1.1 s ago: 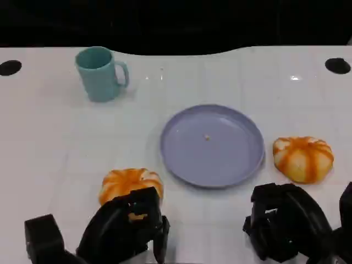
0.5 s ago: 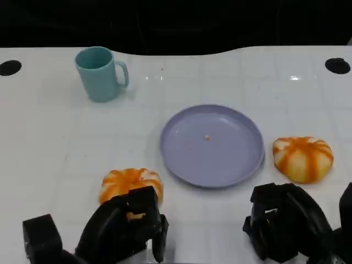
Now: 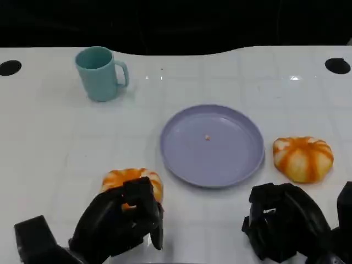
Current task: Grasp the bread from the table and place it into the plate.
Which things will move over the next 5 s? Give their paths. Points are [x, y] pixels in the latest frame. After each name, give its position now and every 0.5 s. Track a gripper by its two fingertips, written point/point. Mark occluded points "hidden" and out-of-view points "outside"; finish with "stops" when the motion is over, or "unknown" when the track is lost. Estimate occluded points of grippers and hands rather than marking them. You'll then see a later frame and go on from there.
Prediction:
orange striped bread roll: [131, 193] [131, 193] [131, 193] [132, 195] [132, 195] [131, 195] [134, 186] [133, 181] [127, 180] [124, 170] [128, 152]
left gripper: [162, 211]/[159, 249] [155, 215]/[161, 198] [147, 218]/[161, 155] [135, 221]/[156, 152] [135, 223]/[158, 158] [134, 227]/[153, 170] [139, 217]/[151, 168] [141, 205]/[152, 167] [136, 200]/[147, 166] [133, 190]/[143, 157] [136, 172]/[144, 139]

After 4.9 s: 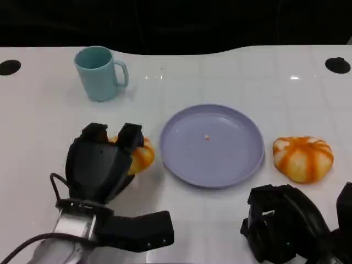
orange striped bread roll: [125, 156] [146, 137] [172, 126] [191, 128] [202, 132] [200, 141] [199, 149] [198, 153] stops
left gripper: [134, 175]/[141, 142] [152, 158]/[161, 125] [177, 146]/[188, 114] [195, 148]/[208, 116] [205, 152]/[220, 117] [203, 159]/[220, 115] [201, 167]/[221, 113] [192, 175]/[212, 128] [186, 188]/[191, 166] [181, 200]/[178, 197] [175, 210]/[171, 224]

